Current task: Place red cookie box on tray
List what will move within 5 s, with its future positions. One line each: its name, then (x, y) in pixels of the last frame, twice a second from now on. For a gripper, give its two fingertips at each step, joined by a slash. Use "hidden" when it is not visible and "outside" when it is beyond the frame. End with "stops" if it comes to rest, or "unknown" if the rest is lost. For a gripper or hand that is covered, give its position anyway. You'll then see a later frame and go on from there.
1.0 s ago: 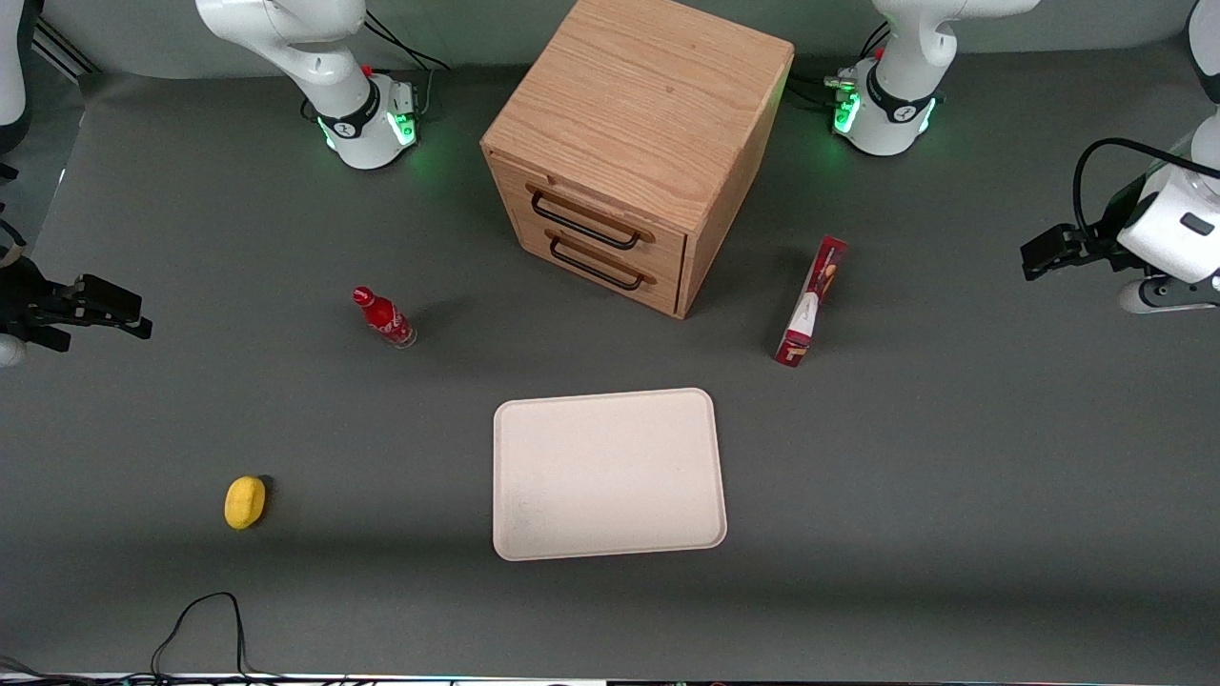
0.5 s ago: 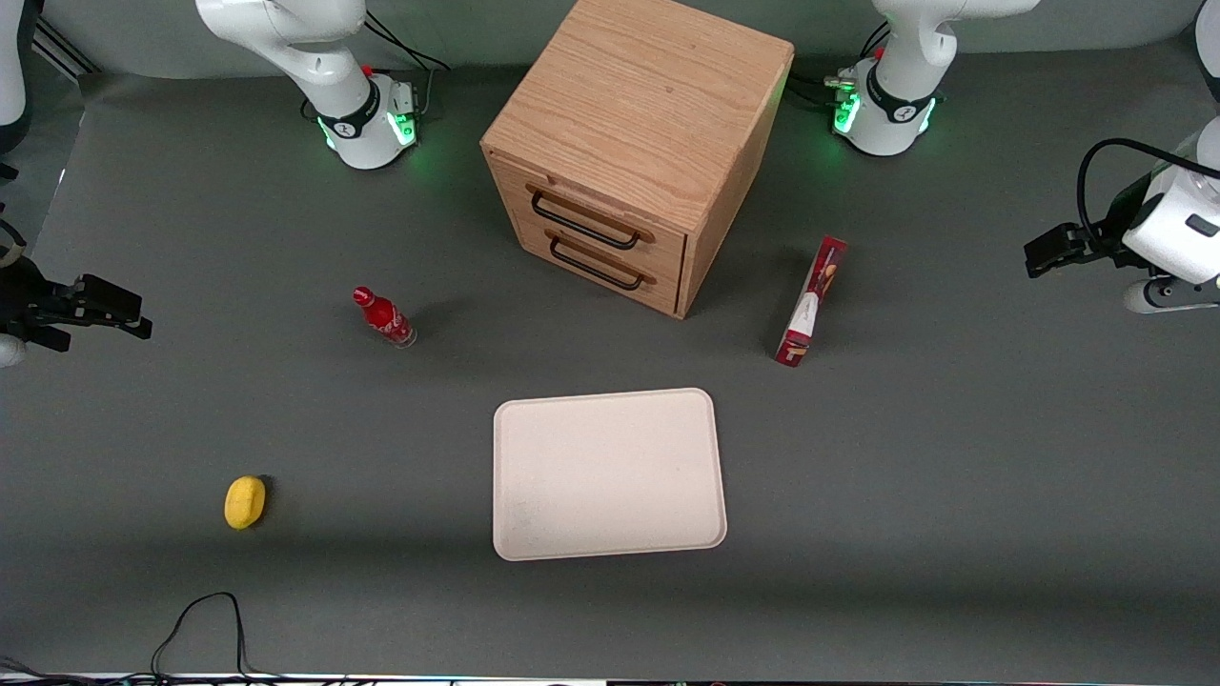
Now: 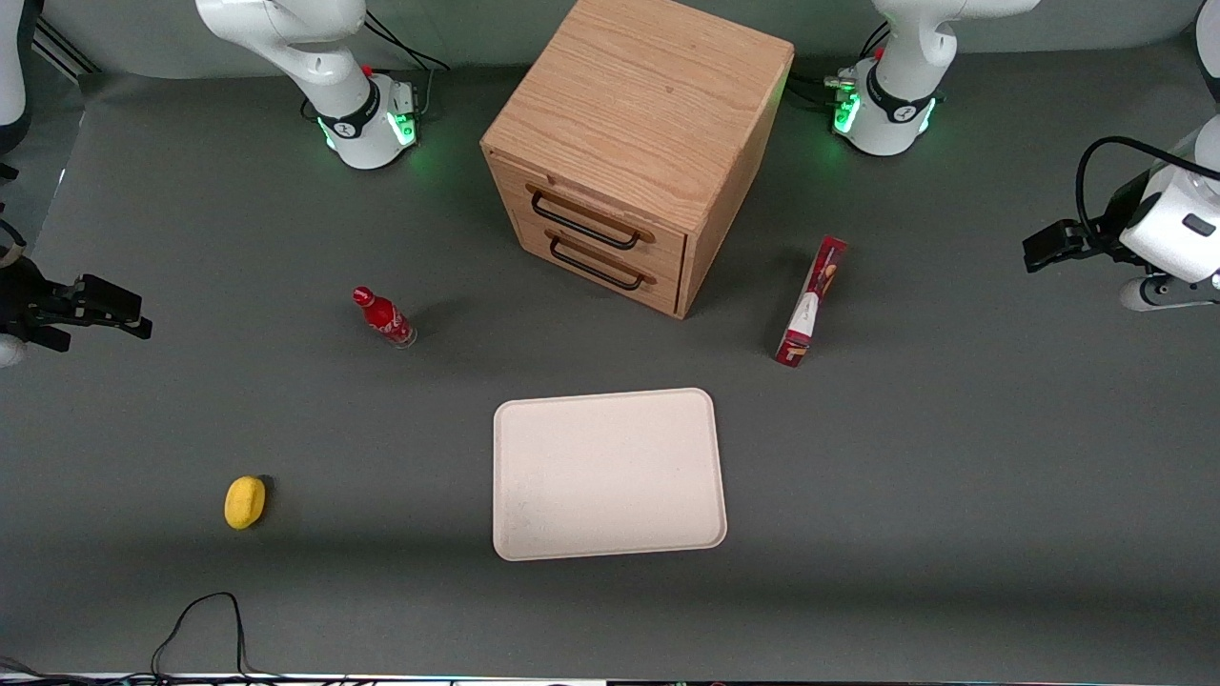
red cookie box: (810, 301) (810, 301) (810, 301) (810, 301) (810, 301) (810, 301) (814, 303) (824, 307) (834, 311) (889, 300) (1032, 257)
gripper: (1031, 264)/(1111, 254) (988, 240)/(1061, 234) (867, 188)/(936, 197) (825, 199)/(889, 215) (789, 238)/(843, 257) (775, 271)/(823, 291) (775, 277)/(819, 298) (793, 289)/(814, 299) (812, 300)/(813, 300) (880, 297)/(882, 297) (1029, 257)/(1032, 257)

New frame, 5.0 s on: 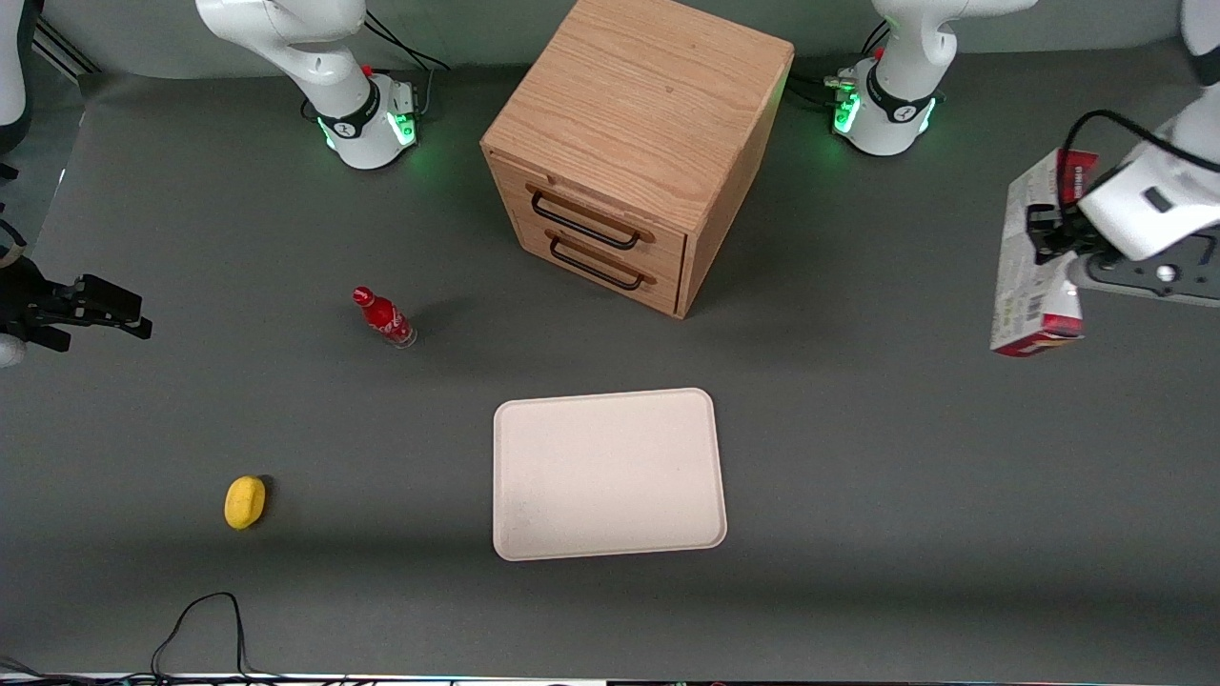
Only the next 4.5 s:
red cookie box: (1043, 253) (1043, 317) (819, 404) (778, 425) (737, 445) (698, 465) stops
gripper: (1038, 257)/(1041, 258) (1038, 322)/(1041, 323) (820, 405)/(823, 405) (705, 446)/(708, 445) (698, 463)/(700, 463) (697, 464)/(699, 464) (685, 465)/(713, 462) (680, 465)/(736, 458) (769, 432)/(834, 420) (935, 332)/(1008, 321)

